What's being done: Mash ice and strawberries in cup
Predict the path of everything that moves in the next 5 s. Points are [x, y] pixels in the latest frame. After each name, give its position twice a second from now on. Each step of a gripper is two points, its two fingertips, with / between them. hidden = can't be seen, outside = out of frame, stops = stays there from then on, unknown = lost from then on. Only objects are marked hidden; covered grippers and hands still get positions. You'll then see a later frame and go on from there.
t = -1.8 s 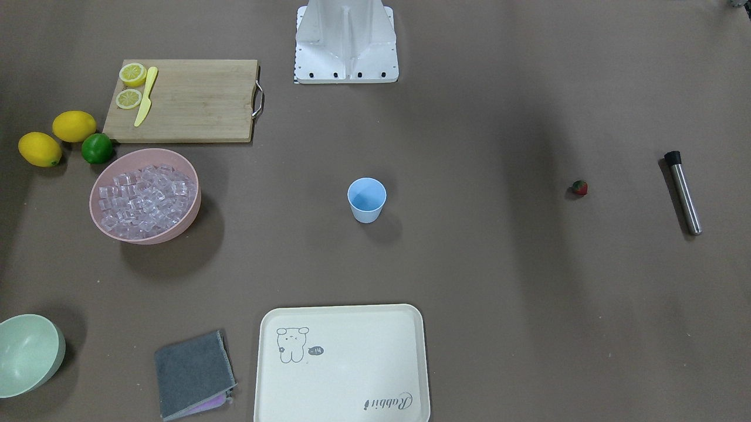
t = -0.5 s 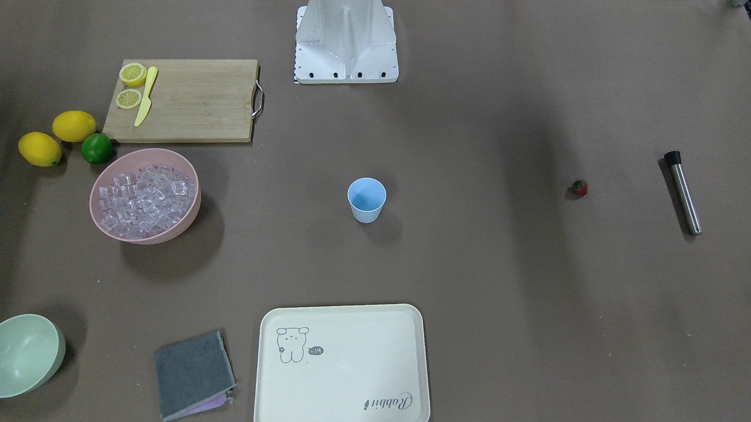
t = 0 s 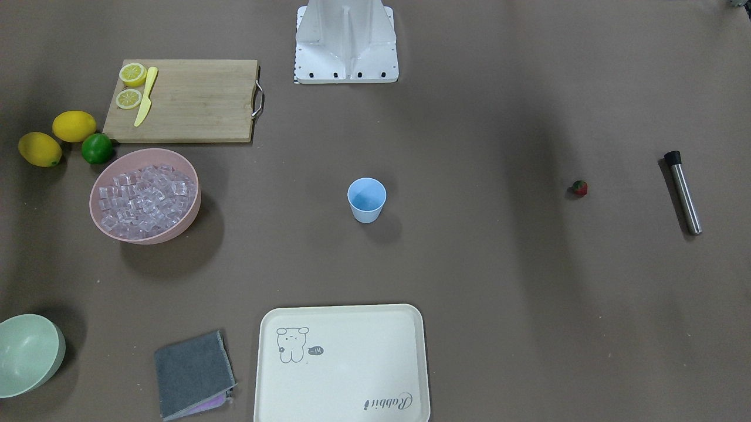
robot's right gripper: outside outside [71, 191]/[14, 202] [141, 194]/[90, 191] [163, 196]/[118, 184] [170, 197]/[134, 179] [170, 190]/[137, 170] [178, 179]/[147, 159] [187, 188]/[159, 168] [185, 195]/[160, 176] [182, 196]/[161, 180]

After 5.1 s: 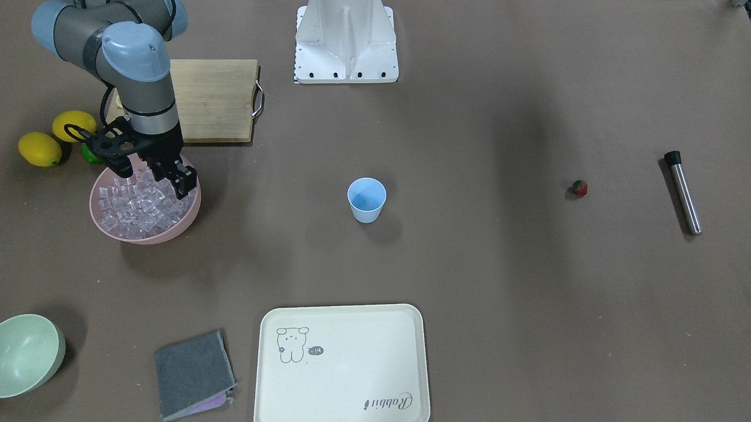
clear ice cube: [180, 188] [180, 188] [179, 188] [177, 188] [174, 188] [202, 183] [235, 179] [267, 176] [303, 184] [338, 191] [368, 199]
robot's right gripper: [182, 196]/[161, 180] [184, 197]/[163, 180] [184, 196]/[166, 182] [181, 196]/[166, 184] [178, 193]/[169, 185] [171, 191]/[161, 184] [220, 185]/[208, 179] [276, 183]/[263, 177] [319, 199]/[305, 194] [360, 209]/[347, 204] [373, 206]/[361, 201]

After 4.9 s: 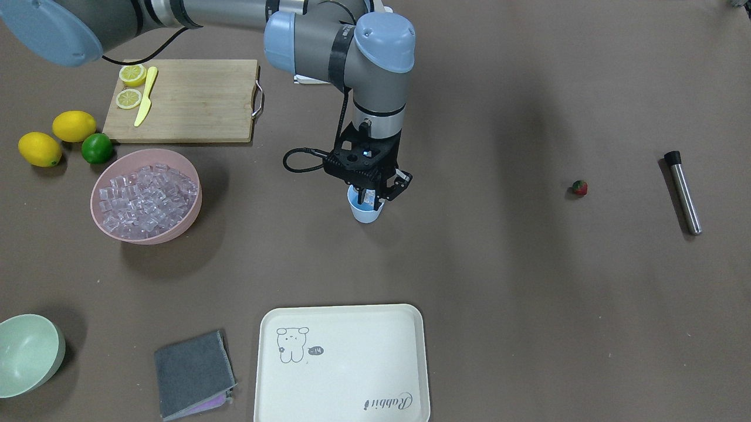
robot's right gripper: [374, 207]/[361, 202] [370, 205]/[358, 200] [371, 202]/[352, 195] [358, 190]/[317, 179] [287, 185]/[242, 179] [211, 180]/[163, 177] [175, 179]/[126, 180] [168, 177]/[123, 178] [164, 176]/[137, 177] [158, 176]/[139, 177] [157, 177]/[139, 177]

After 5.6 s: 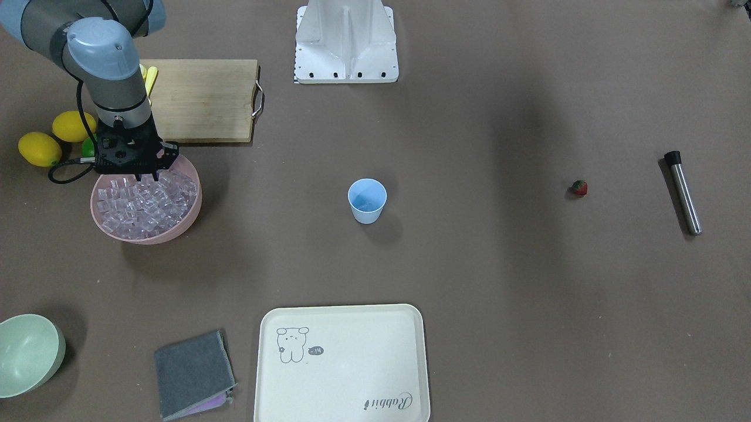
clear ice cube: [147, 179] [198, 178] [249, 177] [314, 182] [363, 187] [372, 190] [367, 198] stops
robot's right gripper: [155, 178]/[141, 178] [167, 173]/[153, 174] [239, 171]/[225, 172] [327, 182]/[314, 181] [374, 187]/[361, 185] [377, 189]/[363, 187] [347, 180]/[305, 178] [261, 183]/[216, 182] [199, 181]/[154, 182] [176, 183]/[134, 186] [170, 190]/[135, 192]

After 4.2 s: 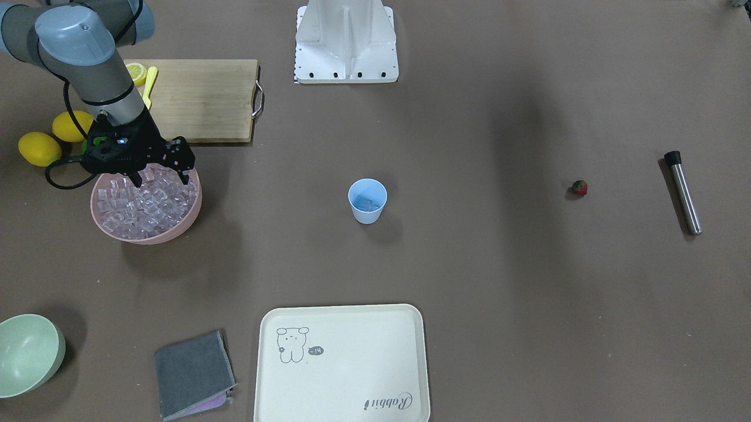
clear ice cube: [160, 196] [160, 196] [160, 196] [160, 196] [161, 197] [176, 192] [231, 186] [314, 180] [344, 185] [367, 191] [371, 198]
robot's right gripper: [185, 182]/[142, 185] [171, 187]/[134, 189] [171, 192]/[140, 194] [169, 195]/[150, 196] [167, 194]/[156, 195] [172, 190]/[161, 191] [234, 179]/[222, 180] [321, 176]/[309, 176] [370, 179]/[359, 177] [374, 183]/[361, 181] [384, 190]/[351, 186]

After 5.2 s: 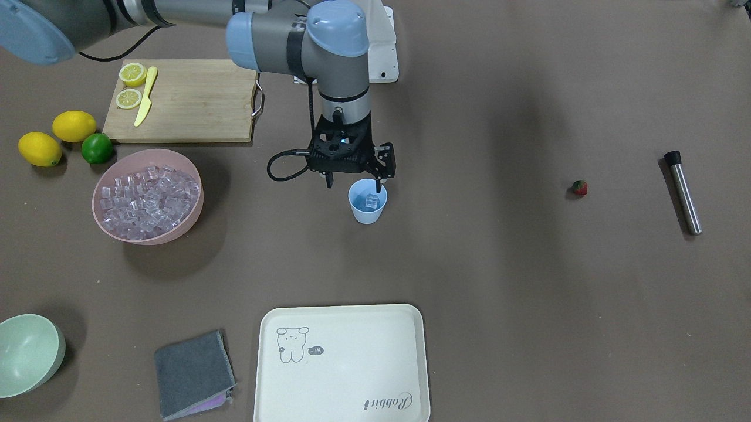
red strawberry: [580, 188] [580, 188] [580, 188] [580, 188] [580, 188] [580, 188] [580, 188] [581, 188] [579, 186] [573, 180] [541, 179]
robot's left gripper: outside [741, 156]/[699, 145] [658, 174]/[619, 166] [615, 193]/[578, 187] [607, 196]/[573, 191] [602, 199]/[572, 195] [597, 197]/[571, 193] [593, 194]/[573, 191] [586, 191]/[572, 189] [578, 184]/[564, 181] [549, 183]/[534, 180]
robot's right gripper: [376, 190]/[333, 186] [286, 192]/[238, 194] [173, 196]/[121, 201] [49, 187]/outside outside outside outside outside outside outside outside

